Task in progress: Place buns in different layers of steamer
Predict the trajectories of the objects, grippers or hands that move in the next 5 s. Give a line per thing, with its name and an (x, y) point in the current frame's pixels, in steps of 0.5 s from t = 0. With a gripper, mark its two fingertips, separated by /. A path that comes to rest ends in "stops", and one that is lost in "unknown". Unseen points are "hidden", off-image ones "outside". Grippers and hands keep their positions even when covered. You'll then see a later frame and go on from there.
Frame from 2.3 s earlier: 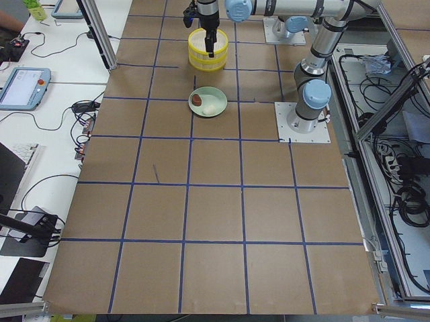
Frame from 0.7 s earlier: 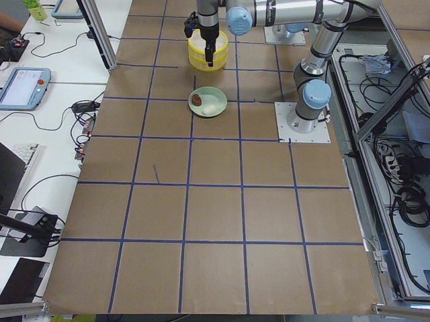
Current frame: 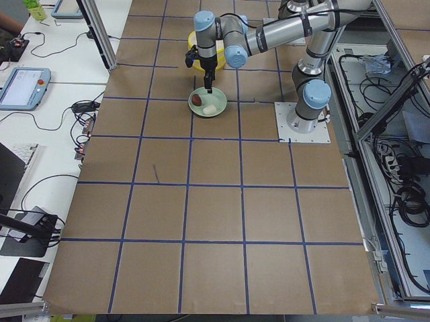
white bun: (210, 109) (210, 109) (210, 109) (209, 109) (208, 109) (202, 97) (203, 72) (205, 57) (205, 51) (202, 49) (199, 50)
yellow steamer layer: (208, 44) (208, 44) (208, 44) (208, 44) (208, 44) (208, 44) (208, 44) (208, 41) (206, 31) (202, 14) hidden
robot's left gripper: (210, 94)/(213, 82) (207, 107)/(210, 94) (206, 113)/(208, 101) (208, 115)/(210, 105) (208, 111)/(208, 109) (202, 97)/(202, 96) (203, 70)/(203, 68) (206, 54)/(206, 52) (206, 53)/(206, 51) (201, 48)/(201, 46) (196, 42)/(196, 41)
robot's right gripper: outside outside (204, 6)/outside (206, 18)/(206, 9) (208, 26)/(208, 17) (207, 32)/(207, 23) (207, 35)/(207, 28) (208, 31)/(208, 30) (207, 19)/(207, 18) outside outside

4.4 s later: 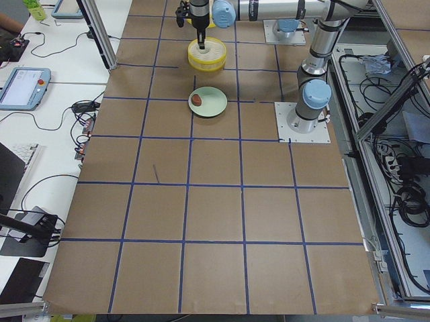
yellow steamer layer: (202, 14) hidden hidden hidden hidden (205, 31) (206, 33) (208, 38) (208, 40) stops
robot's left gripper: (202, 49)/(202, 48) (196, 42)/(196, 41) (198, 43)/(198, 42) (200, 48)/(200, 37) (191, 62)/(194, 50) (195, 82)/(197, 70) (200, 95)/(202, 83) (195, 101)/(198, 89) (194, 104)/(197, 92) (193, 104)/(196, 93) (194, 102)/(195, 97)
robot's right gripper: outside outside outside outside outside (206, 9)/(205, 9) (205, 25)/(204, 24) (207, 27)/(207, 26) stops

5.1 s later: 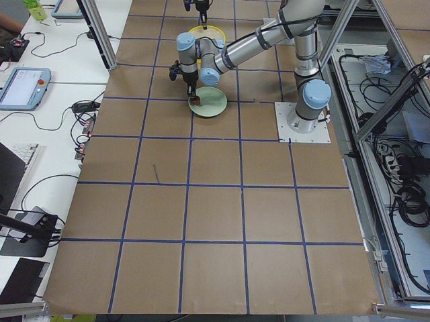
brown bun: (195, 100) (193, 87) (192, 78) (193, 71) (193, 69) (193, 68) (193, 68) (195, 63) (198, 50) (200, 42) (201, 41)
robot's left gripper: (194, 101)/(195, 96) (191, 88)/(191, 86) (191, 75)/(191, 73) (191, 70)/(191, 69) (191, 68)/(191, 67) (192, 67)/(192, 66) (192, 67)/(192, 66) (192, 66)/(192, 65) (194, 55)/(194, 53) (202, 34)/(202, 33) (204, 35)/(202, 28)
robot's right gripper: (206, 30)/(206, 29) (207, 31)/(206, 30) (208, 32)/(208, 31) (207, 31)/(207, 31) (206, 30)/(206, 30) (207, 31)/(207, 30) (207, 34)/(206, 26) (204, 31)/(203, 21) (199, 9)/outside outside outside

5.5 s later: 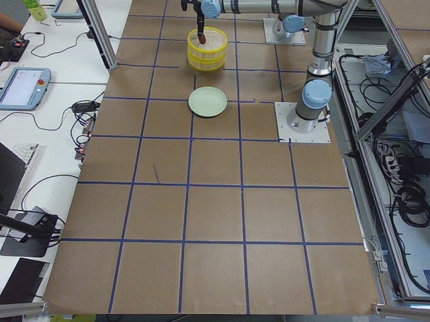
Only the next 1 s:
robot's left gripper: (199, 37)/(198, 23) (191, 51)/(192, 37) (202, 53)/(202, 38)

